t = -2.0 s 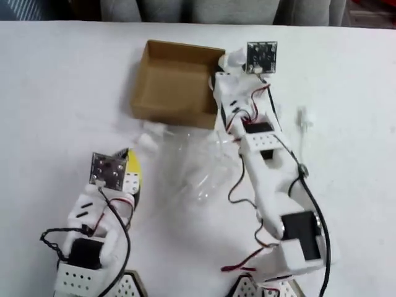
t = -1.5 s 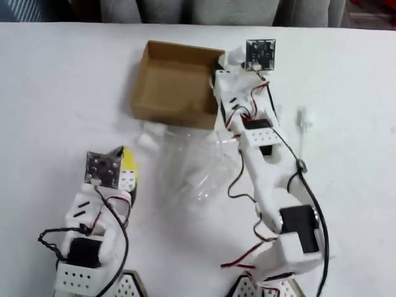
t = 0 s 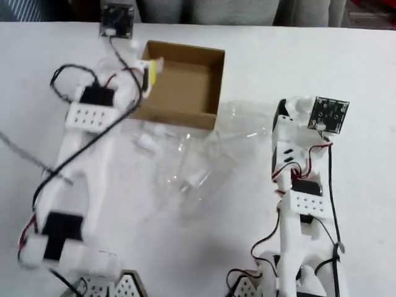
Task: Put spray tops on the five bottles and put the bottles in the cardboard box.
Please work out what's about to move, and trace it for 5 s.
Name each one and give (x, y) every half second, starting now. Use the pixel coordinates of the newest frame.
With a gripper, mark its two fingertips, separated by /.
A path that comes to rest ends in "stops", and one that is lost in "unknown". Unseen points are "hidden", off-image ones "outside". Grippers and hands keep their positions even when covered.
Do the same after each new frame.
brown cardboard box: (178, 85) (178, 85) (182, 88) (193, 96) (208, 111) (203, 112) (199, 112) stops
clear plastic bottle: (299, 109) (299, 109) (298, 110) (297, 113) (297, 113) (296, 113) (290, 113) (277, 108) (263, 101) (242, 88) (236, 81)
clear plastic bottle: (173, 168) (173, 168) (172, 169) (171, 174) (169, 185) (168, 188) stops
clear plastic bottle: (251, 119) (251, 119) (256, 118) (266, 118) (279, 130) (282, 135) stops
white spray top: (158, 130) (158, 130) (158, 133) (157, 142) (157, 153) (157, 157) stops
white spray top: (148, 144) (148, 144) (147, 146) (145, 154) (141, 165) stops
left gripper: (162, 63)/(127, 57) (157, 71)/(131, 66) (153, 86)/(135, 82) (159, 99)/(148, 96) (169, 111)/(162, 108) (164, 117)/(154, 116) (162, 118)/(145, 117) (162, 119)/(135, 117) (161, 121)/(125, 117) (147, 128)/(109, 128) (143, 134)/(106, 134)
right gripper: (283, 100)/(312, 106) (283, 100)/(312, 106) (283, 101)/(311, 107) (282, 104)/(310, 109) (282, 105)/(310, 110) (280, 105)/(308, 110) (274, 106)/(303, 110) (262, 101)/(291, 103) (248, 94)/(278, 94) (226, 80)/(256, 78) (221, 73)/(250, 72)

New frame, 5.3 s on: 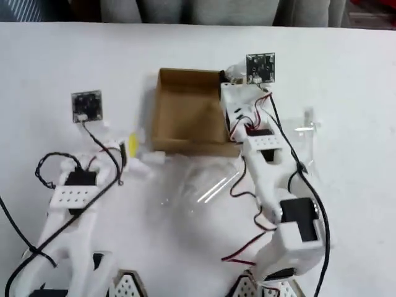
clear plastic bottle: (236, 78) (235, 73) (235, 72) (233, 72) (235, 72) (235, 72) (235, 72) (228, 78) (212, 91) (205, 97) (205, 97)
right gripper: (222, 72)/(249, 71) (220, 69)/(246, 68) (218, 69)/(244, 67) (216, 71)/(243, 66) (218, 75)/(257, 68) (218, 75)/(266, 67) (218, 77)/(265, 68) (218, 80)/(265, 70) (220, 80)/(268, 70) (231, 81)/(279, 78) (246, 77)/(286, 99)

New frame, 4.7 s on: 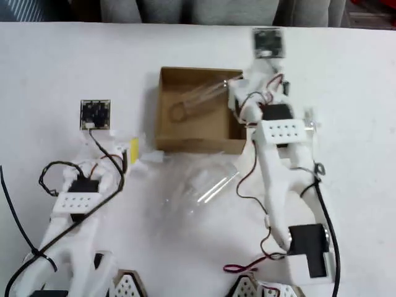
clear plastic bottle: (205, 97) (205, 97) (205, 97) (205, 97) (205, 97) (207, 102) (207, 110) (207, 117) stops
right gripper: (237, 82)/(286, 83) (251, 74)/(285, 109) (250, 73)/(282, 105) (250, 72)/(279, 102) (243, 72)/(273, 101) (256, 71)/(285, 99) (275, 73)/(304, 101) (297, 84)/(327, 112) (333, 122)/(364, 146) (326, 181)/(359, 192) (324, 193)/(358, 200)

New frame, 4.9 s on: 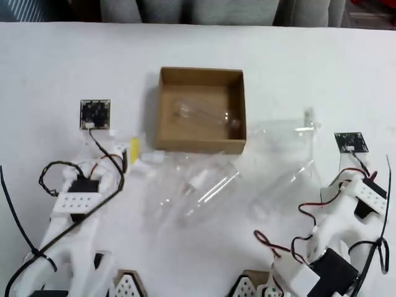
clear plastic bottle: (207, 116) (207, 117) (207, 116) (207, 117) (207, 117) (207, 117) (207, 117) (207, 117) (207, 118) (207, 119) (207, 105)
left gripper: (145, 143)/(108, 139) (145, 143)/(108, 139) (145, 143)/(108, 139) (151, 143)/(117, 132) (162, 142)/(131, 121) (180, 148)/(165, 113) (203, 145)/(200, 105) (212, 135)/(211, 99) (211, 135)/(211, 105) (209, 134)/(210, 109) (226, 124)/(209, 100)
right gripper: (323, 194)/(356, 202) (326, 190)/(361, 196) (325, 189)/(359, 193) (340, 198)/(369, 202) (364, 211)/(388, 213) (377, 218)/(391, 220) (378, 219)/(388, 222) (376, 220)/(385, 223) (376, 220)/(385, 223) (376, 220)/(385, 223) (383, 213)/(392, 217)

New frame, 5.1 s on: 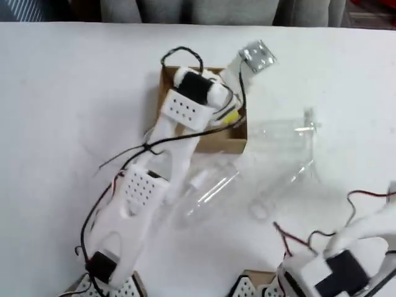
clear plastic bottle: (207, 101) (196, 80) (181, 99) (167, 137) (135, 138) stops
clear plastic bottle: (282, 135) (282, 135) (282, 135) (281, 124) stops
white spray top: hidden hidden hidden (286, 153) (286, 155) (286, 155) (286, 155) (285, 154) (299, 149) (367, 154) (373, 188)
left gripper: (230, 121)/(209, 98) (228, 85)/(195, 71) (210, 110)/(181, 90) (198, 148)/(164, 133) (163, 142)/(129, 136) stops
right gripper: (385, 212)/(394, 215) (330, 172)/(342, 174) (306, 148)/(318, 150) (310, 141)/(342, 144) (345, 160)/(376, 164) (320, 159)/(349, 158) (295, 158)/(323, 152) (275, 156)/(299, 147) (290, 154)/(305, 149) (361, 171)/(371, 168) (378, 199)/(385, 194)

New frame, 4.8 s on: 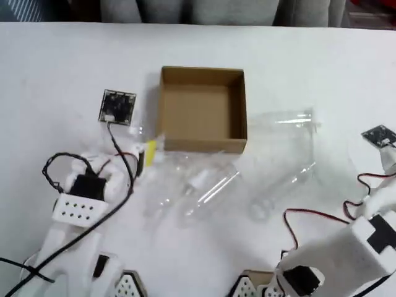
white spray top: (371, 186) (375, 191) (375, 191) (382, 197) hidden hidden hidden hidden hidden hidden hidden
right gripper: (374, 196)/(382, 191) (384, 205)/(391, 199) (379, 204)/(387, 198) (385, 198)/(392, 192) (387, 177)/(394, 177) (382, 160)/(389, 164) (376, 158)/(384, 163) (371, 155)/(379, 161) (367, 152)/(376, 159) stops

